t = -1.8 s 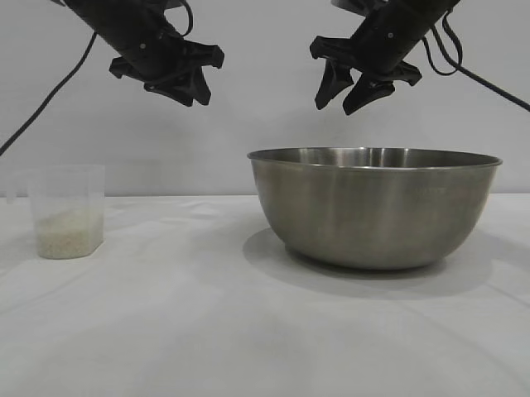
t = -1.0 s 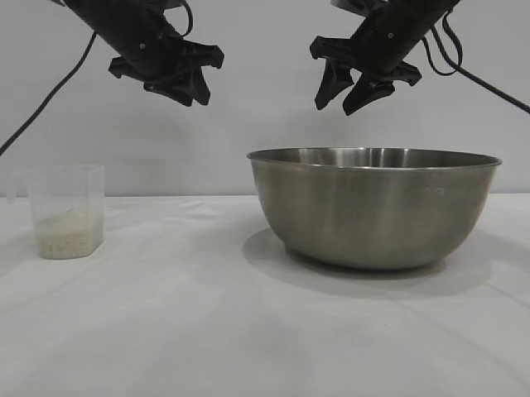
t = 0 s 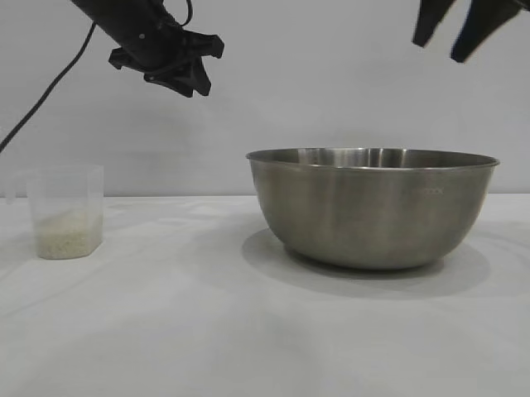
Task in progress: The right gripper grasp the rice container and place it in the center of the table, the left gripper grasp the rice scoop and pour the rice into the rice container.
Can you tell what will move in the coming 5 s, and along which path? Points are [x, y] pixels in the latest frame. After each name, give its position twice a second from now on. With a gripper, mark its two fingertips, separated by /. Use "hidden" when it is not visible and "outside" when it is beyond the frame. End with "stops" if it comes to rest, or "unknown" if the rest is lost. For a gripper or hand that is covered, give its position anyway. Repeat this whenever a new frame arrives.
stainless steel bowl: [373, 207] [373, 207] [372, 207] [337, 208] [315, 205] [308, 205] stops
right gripper: [418, 44]/[457, 60] [461, 141]/[508, 156] [465, 189]/[480, 192] [429, 193]/[441, 197] [406, 192]/[417, 196] [385, 188]/[414, 199] [422, 111]/[472, 124] [462, 45]/[521, 56] outside outside outside

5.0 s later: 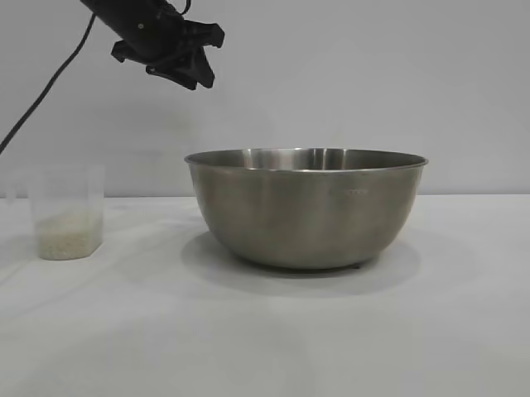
left gripper: [193, 88]/[210, 86] [187, 84]/[204, 81] [99, 51]/[123, 47] [57, 61]/[83, 54] [35, 67]/[60, 60] [17, 72]/[42, 66] [0, 78]/[23, 71] [10, 85]/[43, 79] outside [0, 149]/[2, 136] outside

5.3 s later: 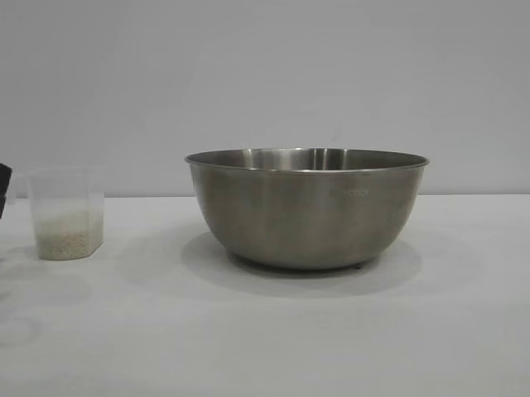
clear plastic measuring cup: [65, 211] [65, 211] [84, 184] [117, 135] [149, 86] [224, 82] [257, 71] [277, 55] [280, 41] [185, 67] [93, 144]
left gripper: [0, 208]/[7, 178] [11, 207]/[18, 190] [41, 179]/[47, 167] [84, 128]/[90, 118] [127, 78]/[134, 68] [220, 53]/[225, 47] [271, 33]/[277, 30] [308, 13]/[316, 11] [307, 12]/[315, 10] [190, 67]/[194, 61] [109, 122]/[113, 116]

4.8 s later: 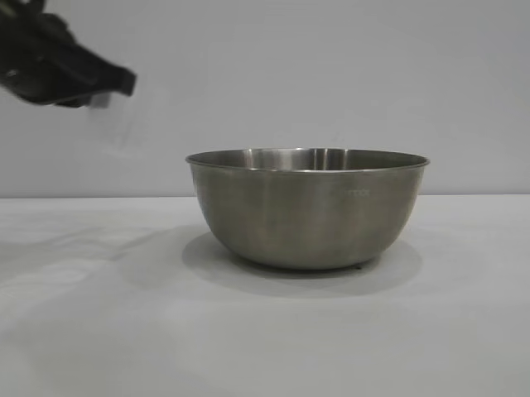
clear plastic measuring cup: [106, 111] [76, 192] [81, 205] [85, 215] stops
left gripper: [129, 86]/[133, 80] [81, 174]/[84, 168] [68, 197]/[71, 191] [48, 212]/[52, 204] outside outside outside outside outside outside outside

